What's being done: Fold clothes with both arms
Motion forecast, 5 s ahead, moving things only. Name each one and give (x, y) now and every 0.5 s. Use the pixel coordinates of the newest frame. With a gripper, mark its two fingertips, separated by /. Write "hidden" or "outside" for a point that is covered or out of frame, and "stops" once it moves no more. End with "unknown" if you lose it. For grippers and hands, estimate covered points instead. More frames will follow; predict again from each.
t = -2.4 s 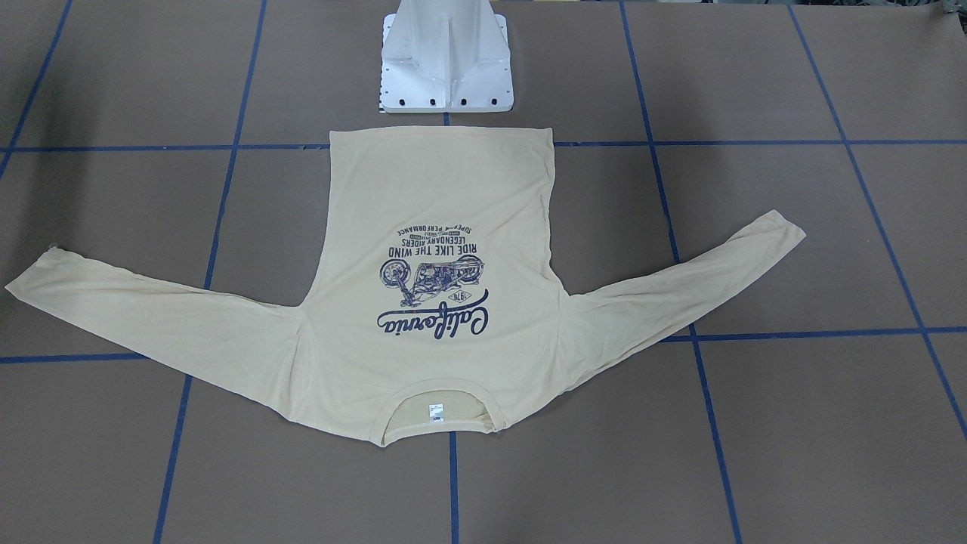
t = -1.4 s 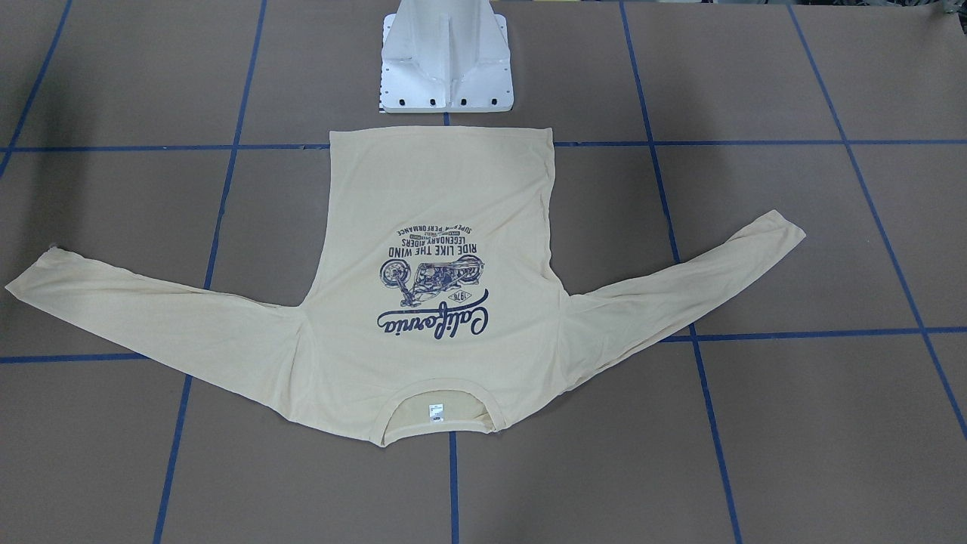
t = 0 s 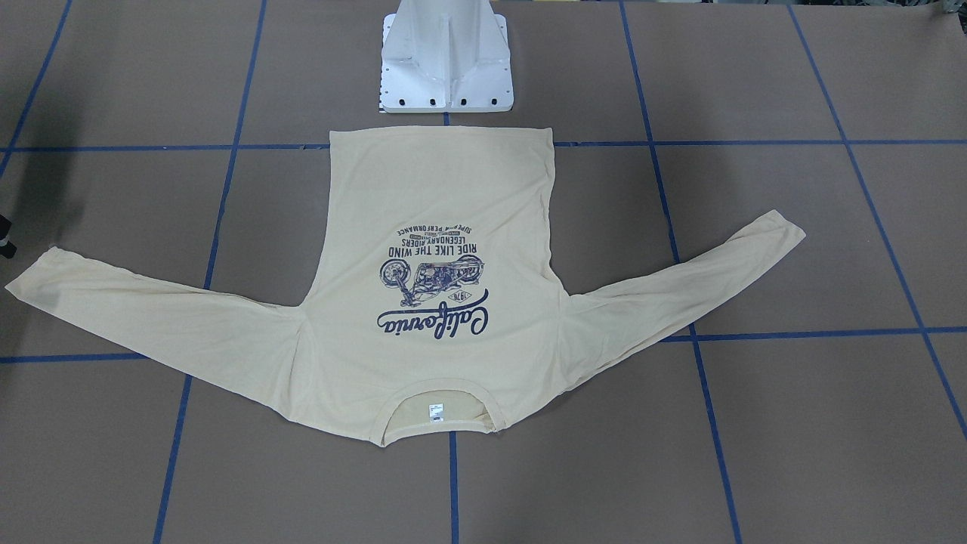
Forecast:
cream long-sleeve shirt: (420, 289) (420, 289) (420, 289) (420, 289) (421, 289) (424, 289) (432, 289) (446, 287) (461, 285) stops
robot's right gripper: (12, 254)/outside (17, 277)/outside (22, 287)/outside (28, 286)/(5, 290) (19, 287)/(18, 287) (29, 282)/(28, 282) (96, 287)/(96, 287) (287, 295)/(286, 295) (465, 314)/(464, 314) (561, 312)/(557, 311) (623, 312)/(574, 300)

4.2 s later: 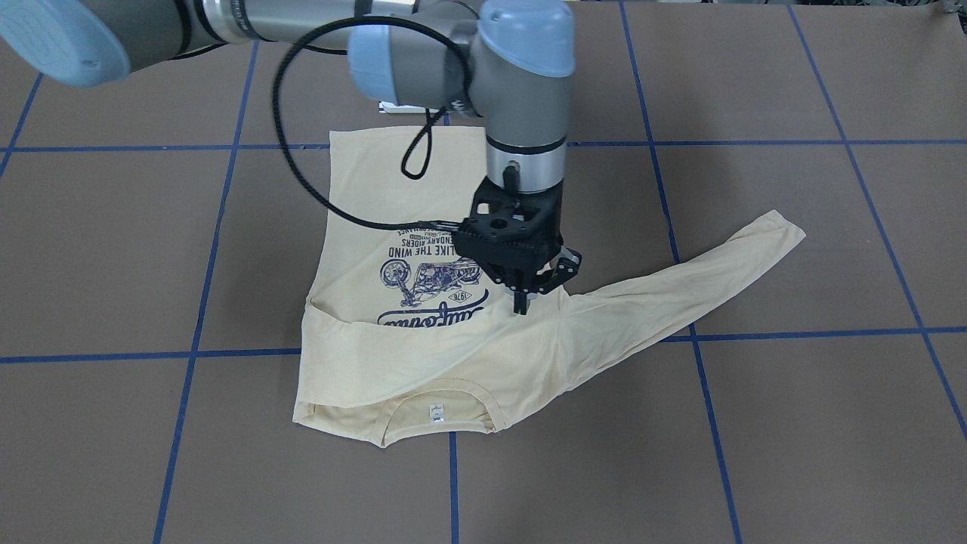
robot's left gripper: outside outside outside outside/(956, 186) (903, 213)/(843, 185) (845, 205)/(791, 184) (823, 215)/(773, 195) (804, 228)/(770, 214) (788, 225)/(760, 213) (780, 221)/(759, 211) (781, 220)/(763, 212)
robot's right gripper: (520, 312)/(519, 312) (587, 314)/(570, 310) (626, 315)/(563, 299) (535, 333)/(469, 318) (353, 325)/(288, 319) (178, 299)/(108, 303) (39, 276)/outside (17, 270)/outside stops

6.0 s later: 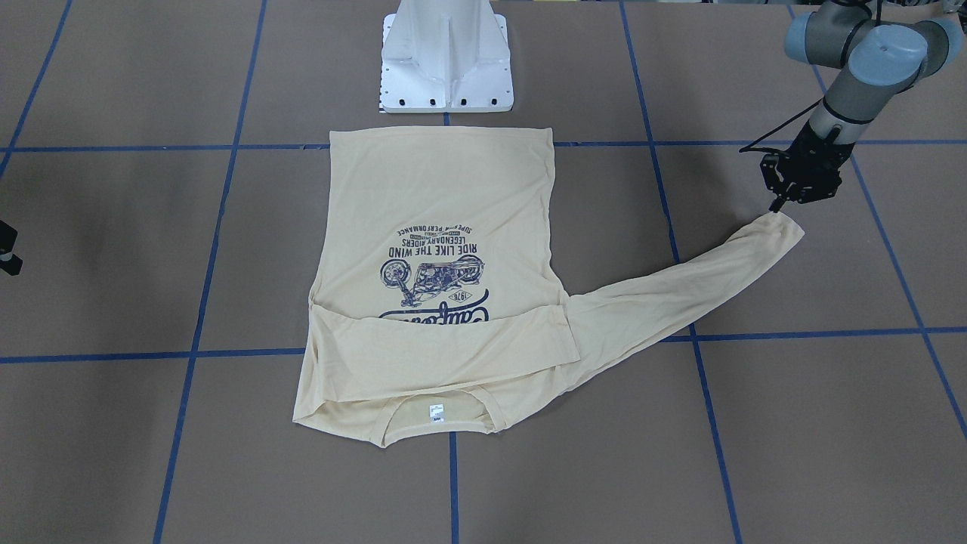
cream long-sleeve shirt: (467, 283) (462, 283) (458, 284) (453, 284) (447, 284) (441, 284) stops
robot's left gripper: (775, 210)/(775, 210) (757, 204)/(757, 204) (693, 231)/(692, 231) (580, 243)/(580, 243) (443, 269)/(442, 269) (355, 257)/(353, 256) (316, 262)/(283, 261) (358, 263)/(290, 254) (479, 241)/(420, 225) (572, 195)/(519, 177) (582, 154)/(534, 141)
robot's right gripper: (18, 271)/outside (18, 271)/outside (18, 270)/outside (19, 271)/outside (19, 271)/outside (19, 271)/outside (20, 272)/outside (38, 270)/outside (158, 227)/(93, 229) (279, 181)/(224, 179) (311, 145)/(260, 142)

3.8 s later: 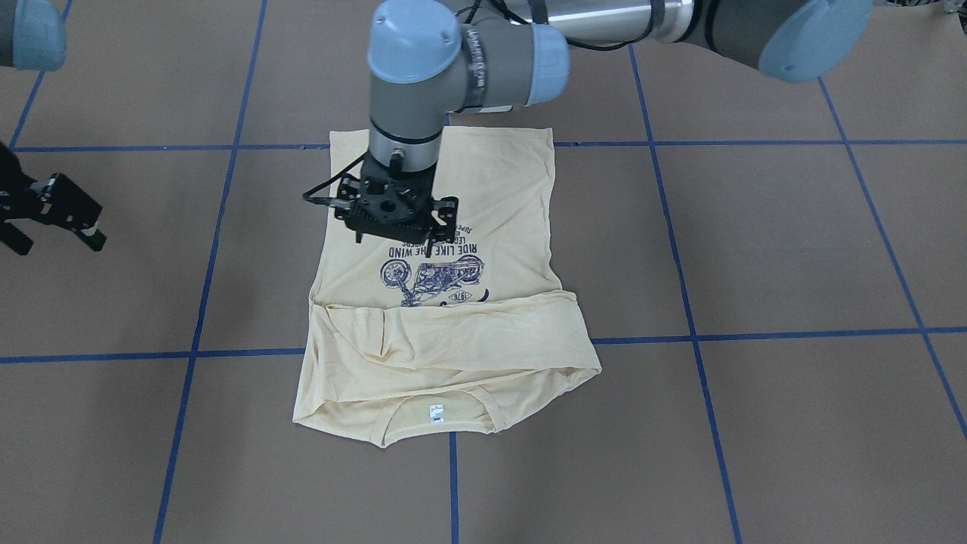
robot's left gripper: (425, 255)/(363, 241) (544, 216)/(490, 198) (586, 168)/(536, 151) (571, 137)/(528, 129) (559, 134)/(531, 131) (558, 139)/(537, 137) (557, 138)/(540, 136) (553, 136)/(542, 135) (546, 133)/(545, 133) stops
robot's right gripper: (100, 247)/(32, 251) (242, 201)/(183, 199) (304, 154)/(251, 151) (315, 140)/(264, 137) (316, 140)/(265, 136) (316, 139)/(266, 136) (317, 139)/(266, 136) (318, 138)/(268, 135) (325, 135)/(276, 131) (335, 136)/(289, 131) (331, 135)/(309, 133)

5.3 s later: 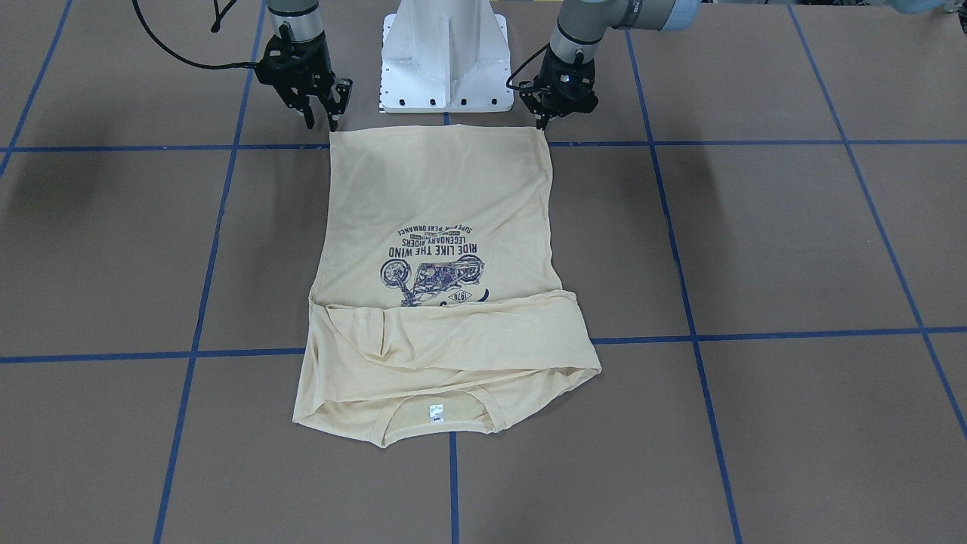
cream long-sleeve shirt: (438, 284) (438, 284) (438, 283) (438, 282) (437, 282) (437, 275) (444, 218) (447, 229) (450, 240) (454, 251) (455, 253)
robot's left gripper: (541, 128)/(541, 128) (541, 127)/(540, 127) (540, 126)/(540, 126) (540, 125)/(540, 125) (538, 124)/(538, 124) (532, 90)/(532, 90) outside (540, 61)/(539, 61) (568, 142)/(568, 142) (577, 204)/(576, 204) (586, 260)/(585, 260)
robot's right gripper: (334, 131)/(313, 128) (340, 132)/(320, 129) (343, 135)/(327, 134) (339, 136)/(331, 136) (336, 137)/(334, 137) (337, 115)/(336, 115) (311, 10)/(310, 10) (325, 72)/(324, 71) (315, 169)/(314, 169) (329, 245)/(328, 245) (338, 295)/(337, 295)

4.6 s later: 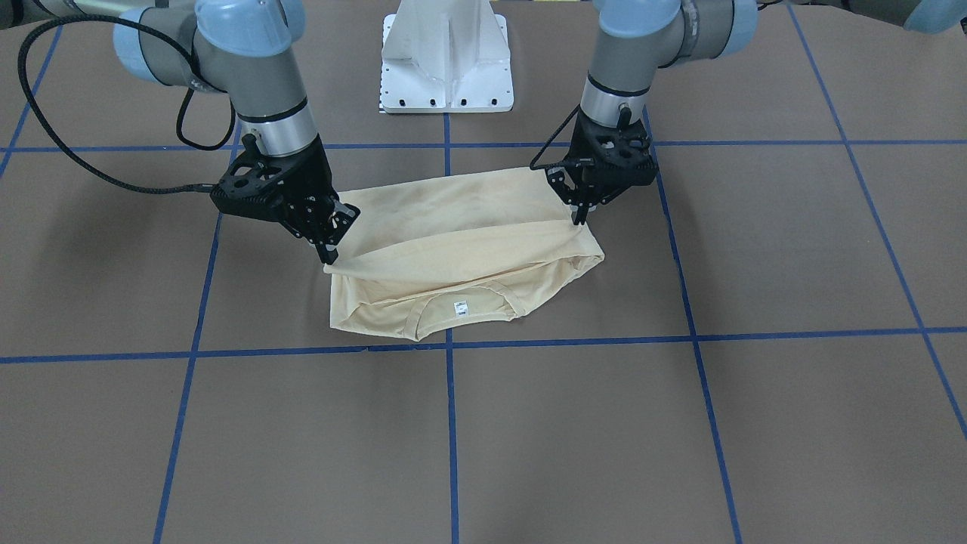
cream long-sleeve shirt: (455, 254) (455, 253) (455, 253) (455, 252) (455, 252) (455, 252) (456, 253) (459, 253) (462, 254) (491, 286) (524, 323)
robot's left gripper: (578, 221)/(578, 221) (586, 264)/(586, 264) (593, 266)/(569, 264) (603, 237)/(552, 228) (578, 178)/(531, 167) (565, 169)/(529, 161) (557, 172)/(533, 166) (546, 170)/(545, 170) (570, 196)/(569, 196) (640, 303)/(640, 303) (643, 423)/(642, 423)
robot's right gripper: (332, 260)/(330, 260) (338, 300)/(337, 299) (341, 311)/(317, 304) (320, 316)/(267, 304) (302, 321)/(247, 309) stops

